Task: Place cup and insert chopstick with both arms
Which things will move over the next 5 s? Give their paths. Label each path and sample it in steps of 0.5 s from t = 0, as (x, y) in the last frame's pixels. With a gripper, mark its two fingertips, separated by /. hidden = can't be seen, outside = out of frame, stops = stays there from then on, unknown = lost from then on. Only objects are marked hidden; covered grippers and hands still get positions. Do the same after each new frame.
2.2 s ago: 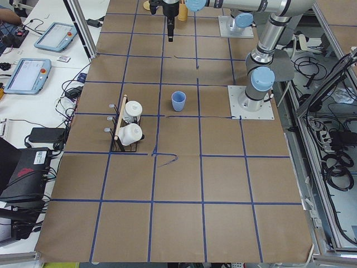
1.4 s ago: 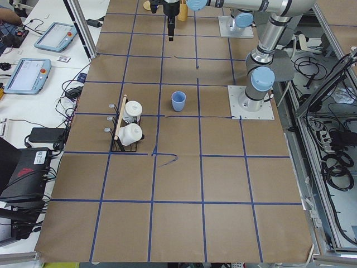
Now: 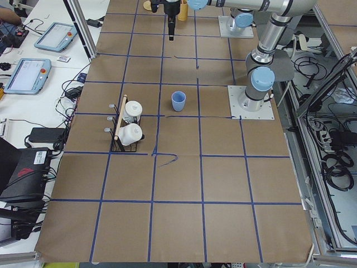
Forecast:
light blue cup: (178, 101) (178, 101) (178, 101) (178, 101) (178, 101) (176, 97) (171, 88) (171, 73) (174, 57) (176, 51) (178, 50)
robot's left gripper: (172, 41)/(172, 31) (172, 42)/(172, 31) (174, 52)/(174, 41) (176, 83)/(178, 72) (182, 97)/(184, 87) (182, 96)/(182, 94) (173, 87)/(173, 87) (168, 58)/(168, 58) (173, 46)/(173, 45) (179, 45)/(179, 45) (174, 43)/(174, 37)

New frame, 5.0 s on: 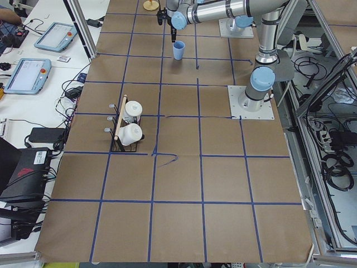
robot's left gripper: (173, 43)/(173, 36) (167, 40)/(167, 29) (172, 42)/(171, 31) stops

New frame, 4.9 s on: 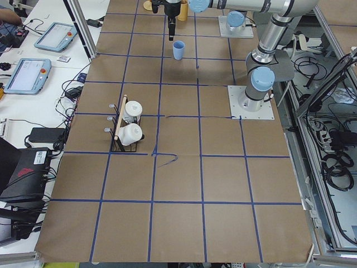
pink chopstick: hidden hidden hidden hidden (177, 29) (177, 33) (177, 37) (177, 40) (177, 42) (174, 44) (173, 45)
robot's right gripper: outside outside outside (178, 4)/(177, 3) (174, 17)/(173, 16) (174, 21)/(173, 21) (174, 26)/(173, 26) (175, 30)/(174, 30) (176, 32)/(175, 31) (177, 32)/(173, 29) (174, 20)/(167, 14)

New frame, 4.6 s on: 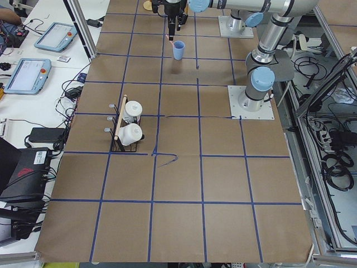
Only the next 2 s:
robot's right gripper: (177, 30)/(172, 27) (173, 15)/(166, 10) outside outside outside

